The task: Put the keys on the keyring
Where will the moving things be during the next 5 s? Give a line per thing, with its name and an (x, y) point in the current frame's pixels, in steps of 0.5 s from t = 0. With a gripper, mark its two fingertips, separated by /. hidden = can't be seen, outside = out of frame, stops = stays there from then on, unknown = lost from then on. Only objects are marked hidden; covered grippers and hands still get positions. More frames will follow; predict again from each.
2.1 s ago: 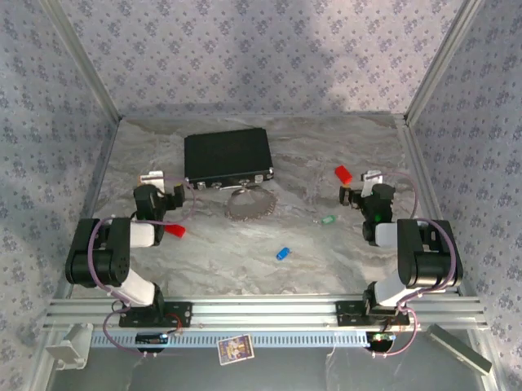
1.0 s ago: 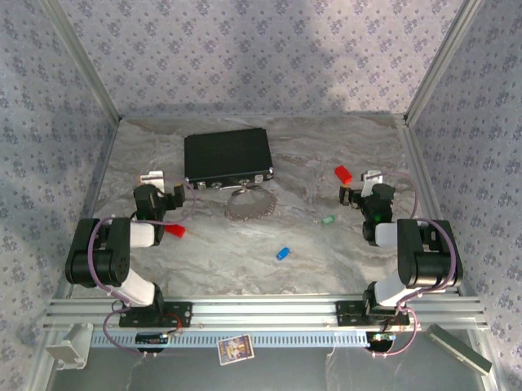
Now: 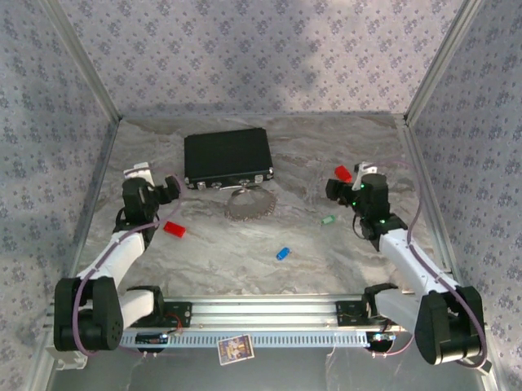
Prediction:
metal keyring plate with small rings: (250, 204) (250, 204) (250, 204) (250, 204) (250, 204) (250, 204) (250, 204) (250, 202) (243, 196) (241, 202) (253, 218)
robot's left gripper: (145, 184)/(172, 177) (190, 193)/(209, 193) (214, 198)/(225, 204) (221, 202)/(229, 207) (223, 200)/(229, 205) (224, 201)/(228, 204) (227, 201)/(227, 202) (227, 199)/(227, 199) (230, 188)/(230, 188) (239, 193)/(239, 193) (248, 210)/(248, 210)
robot's right gripper: (333, 181)/(355, 184) (301, 202)/(319, 204) (304, 200)/(323, 202) (312, 201)/(331, 204) (315, 202)/(334, 205) (317, 204)/(336, 207) (325, 202)/(343, 206) (329, 206)/(348, 210) (321, 200)/(340, 202) (281, 196)/(290, 188) (265, 213)/(268, 202)

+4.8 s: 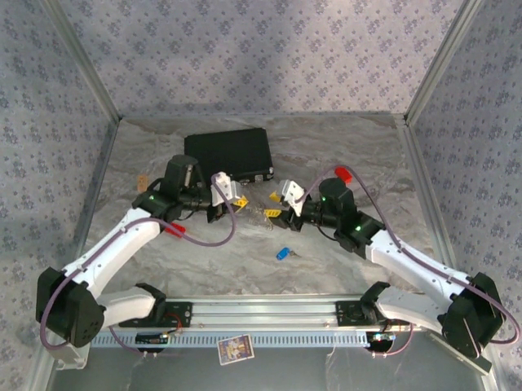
metal keyring plate with small rings: (254, 213) (250, 226) (245, 227) (251, 231) (258, 233) (247, 232) (245, 230) (241, 222) (241, 209) (240, 206) (241, 217)
robot's left gripper: (246, 202)/(246, 202) (250, 217)/(250, 217) (251, 221)/(251, 221) (250, 216)/(251, 224) (242, 215)/(244, 226) (244, 222)/(245, 229) (245, 225)/(245, 229) (243, 222)/(243, 222) (235, 198)/(235, 198) (235, 203)/(235, 203) (237, 208)/(238, 208)
robot's right gripper: (265, 211)/(270, 198) (259, 221)/(261, 212) (254, 227)/(255, 221) (253, 223)/(253, 223) (253, 225)/(253, 225) (250, 227)/(250, 226) (247, 226)/(247, 226) (256, 222)/(257, 212) (239, 245)/(239, 239) (229, 223)/(231, 217) (238, 212)/(242, 205)

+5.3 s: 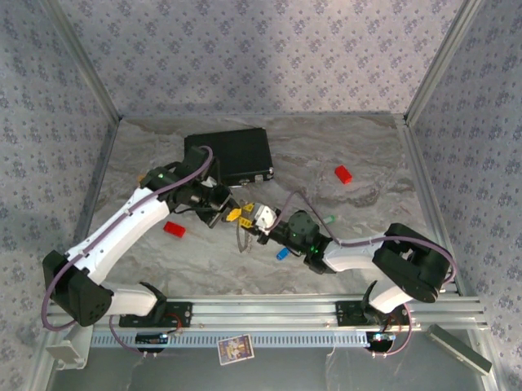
metal keyring plate with small rings: (243, 226) (238, 231) (235, 231) (230, 232) (229, 232) (234, 232) (242, 232) (247, 233) (245, 235) (245, 235) (246, 239)
robot's left gripper: (238, 214)/(238, 214) (234, 217)/(234, 217) (232, 220)/(232, 220) (231, 221)/(231, 221) (232, 222)/(232, 222) (220, 213)/(228, 199) (209, 189)/(220, 196) (230, 216)/(232, 228) (240, 221)/(241, 229) (241, 224)/(241, 229) (241, 228)/(241, 228)
robot's right gripper: (240, 216)/(244, 209) (241, 223)/(244, 215) (236, 222)/(238, 217) (232, 224)/(234, 218) (229, 221)/(230, 217) (230, 219)/(230, 219) (244, 213)/(244, 213) (250, 222)/(250, 222) (247, 227)/(247, 227) stops

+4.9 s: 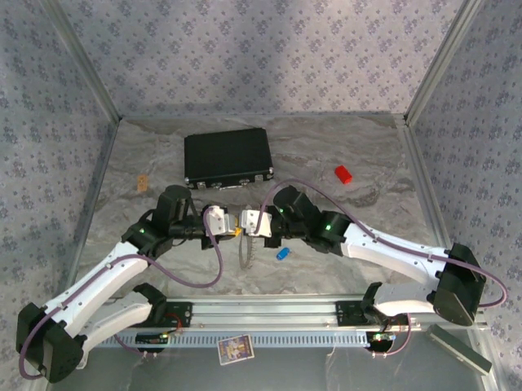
robot's left gripper: (241, 227)/(241, 229) (244, 226)/(244, 226) (248, 220)/(248, 220) (249, 221)/(249, 221) (249, 221)/(249, 221) (249, 222)/(249, 222) (249, 222)/(249, 222) (249, 221)/(250, 226) (249, 226)/(249, 226) (249, 228)/(249, 228) (248, 226)/(249, 231)
robot's right gripper: (245, 228)/(245, 228) (255, 227)/(258, 216) (253, 228)/(255, 218) (254, 222)/(256, 214) (251, 223)/(252, 221) (252, 224)/(253, 218) (251, 224)/(252, 221) (252, 225)/(252, 225) stops

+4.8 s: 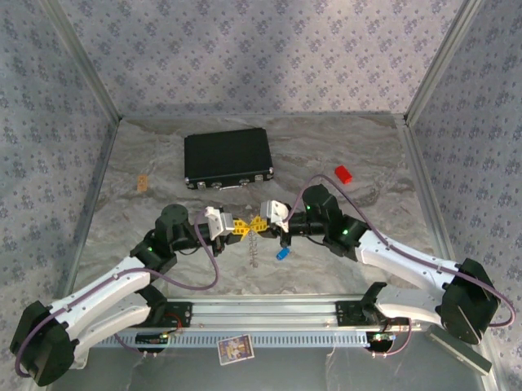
robot's right gripper: (251, 227)/(251, 227) (251, 230)/(251, 230) (250, 233)/(250, 226) (257, 234)/(258, 226) (253, 235)/(254, 228) (253, 231)/(253, 231) (251, 232)/(251, 232) (252, 234)/(253, 227) (292, 216)/(298, 213) (311, 223)/(320, 223) (300, 235)/(308, 235)

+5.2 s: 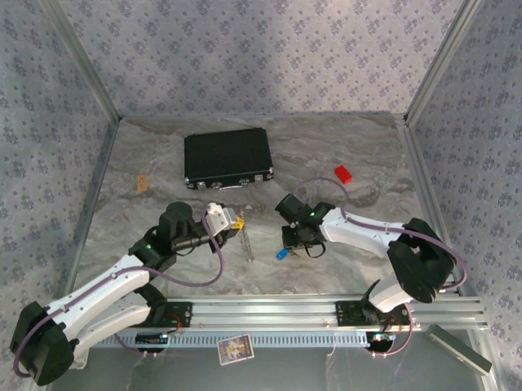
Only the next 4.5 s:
key with blue tag: (284, 253) (284, 253) (284, 253) (284, 253) (284, 253) (284, 253) (281, 245) (277, 232) (272, 224) (259, 218)
robot's right gripper: (289, 243)/(298, 242) (282, 252)/(290, 249) (286, 254)/(293, 252) (289, 252)/(293, 250) (289, 251)/(293, 249) (290, 251)/(292, 250) (291, 249)/(291, 249) (284, 226)/(284, 226) (284, 219)/(284, 219) (262, 213)/(262, 213)

